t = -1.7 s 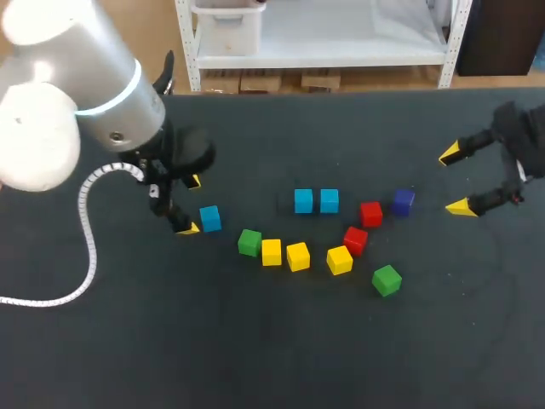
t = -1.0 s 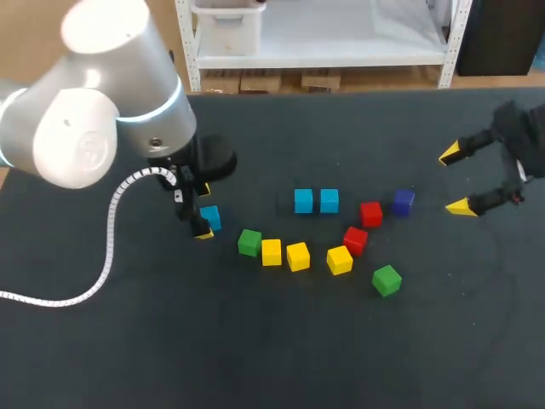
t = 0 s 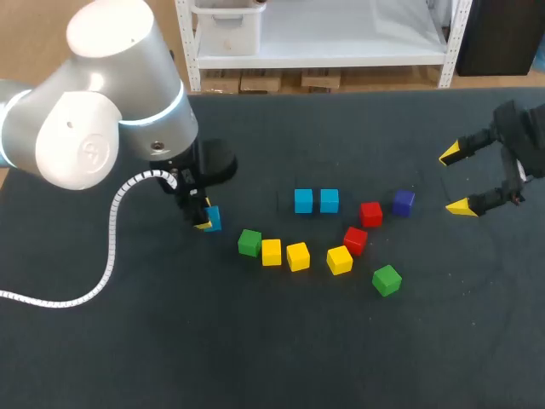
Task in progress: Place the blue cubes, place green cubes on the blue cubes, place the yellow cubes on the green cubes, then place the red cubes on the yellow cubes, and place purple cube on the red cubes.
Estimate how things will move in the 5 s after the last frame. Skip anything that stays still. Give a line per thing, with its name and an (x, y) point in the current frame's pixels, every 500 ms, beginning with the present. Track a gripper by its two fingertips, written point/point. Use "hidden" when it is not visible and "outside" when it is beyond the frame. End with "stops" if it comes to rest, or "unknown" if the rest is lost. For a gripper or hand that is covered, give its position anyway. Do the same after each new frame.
blue cube: (210, 219) (224, 210) (238, 201) (258, 201) (269, 203) (274, 199) stops
robot's left gripper: (204, 210)/(205, 223) (219, 192)/(216, 207) (235, 189)/(232, 202) (254, 191)/(252, 204) (264, 193)/(263, 206) (269, 190)/(268, 203) (273, 191)/(272, 203) stops

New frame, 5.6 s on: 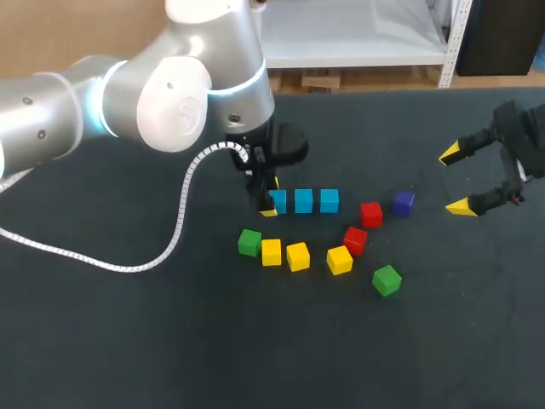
green cube: (250, 243) (250, 243) (250, 243) (250, 243) (250, 243) (250, 243) (250, 243) (250, 243) (250, 242) (251, 241) (242, 223)
robot's left gripper: (273, 191)/(271, 212) (267, 168)/(263, 204) (226, 152)/(212, 192) (184, 152)/(168, 196) (191, 174)/(164, 217) (226, 199)/(199, 241) (245, 211)/(223, 251) (251, 216)/(231, 256) (252, 216)/(233, 256) (250, 227)/(241, 245) (241, 215)/(236, 229)

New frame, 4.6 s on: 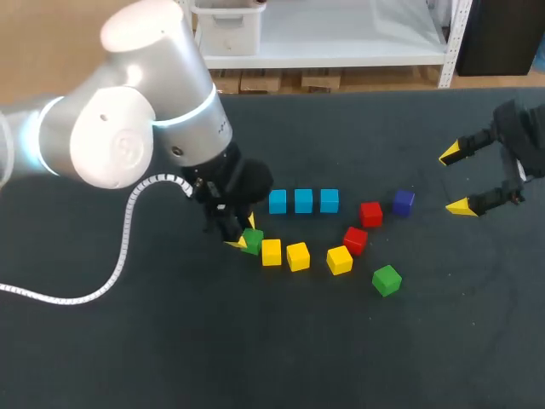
green cube: (251, 241) (239, 219) (239, 186) (266, 177) (282, 180) (286, 183) (287, 184) (289, 186) stops
robot's left gripper: (249, 230)/(243, 243) (234, 208)/(230, 222) (228, 171)/(226, 185) (261, 166)/(259, 180) (276, 170)/(275, 183) (277, 172)/(277, 185) (282, 175)/(282, 188) (281, 177)/(281, 190) stops

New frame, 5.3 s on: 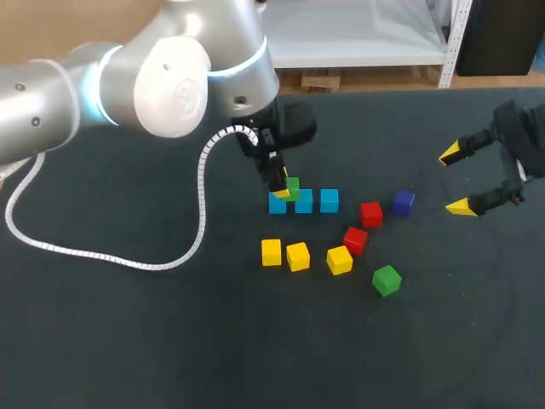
robot's left gripper: (282, 181)/(283, 193) (282, 182)/(283, 194) (282, 181)/(282, 193) (283, 180)/(284, 194) (284, 168)/(284, 197) (253, 144)/(245, 183) (211, 148)/(200, 190) (198, 146)/(181, 190) (193, 143)/(176, 188) stops
robot's right gripper: (449, 207)/(443, 163) (449, 207)/(443, 163) (449, 207)/(443, 163) (449, 207)/(443, 163) (449, 207)/(443, 163) (449, 207)/(443, 163) (449, 207)/(443, 163) (449, 207)/(443, 163) (449, 208)/(443, 163) (435, 215)/(416, 165) (449, 277)/(421, 225)

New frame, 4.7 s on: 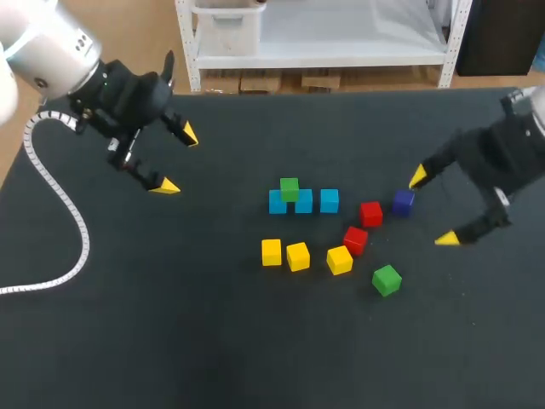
green cube: (387, 280) (387, 280) (387, 280) (387, 280) (387, 280) (388, 273) (392, 231) (374, 191) (341, 181) (323, 185) (318, 187)
robot's right gripper: (437, 236)/(414, 185) (443, 292)/(416, 240) (414, 295)/(384, 247) (405, 295)/(375, 250) (402, 290)/(381, 260) (396, 279)/(387, 263) (404, 234)/(403, 218) (382, 196)/(382, 179) (346, 185)/(346, 169) (327, 189)/(327, 174) (325, 190)/(325, 176)

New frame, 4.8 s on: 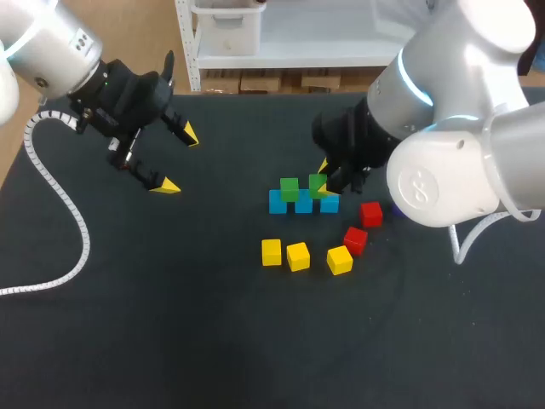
robot's right gripper: (324, 190)/(325, 176) (324, 191)/(325, 177) (324, 190)/(324, 176) (324, 191)/(325, 177) (324, 192)/(324, 177) (324, 192)/(324, 178) (324, 192)/(324, 178) (323, 194)/(324, 177) (323, 205)/(326, 166) (360, 198)/(356, 157) (382, 222)/(369, 176)

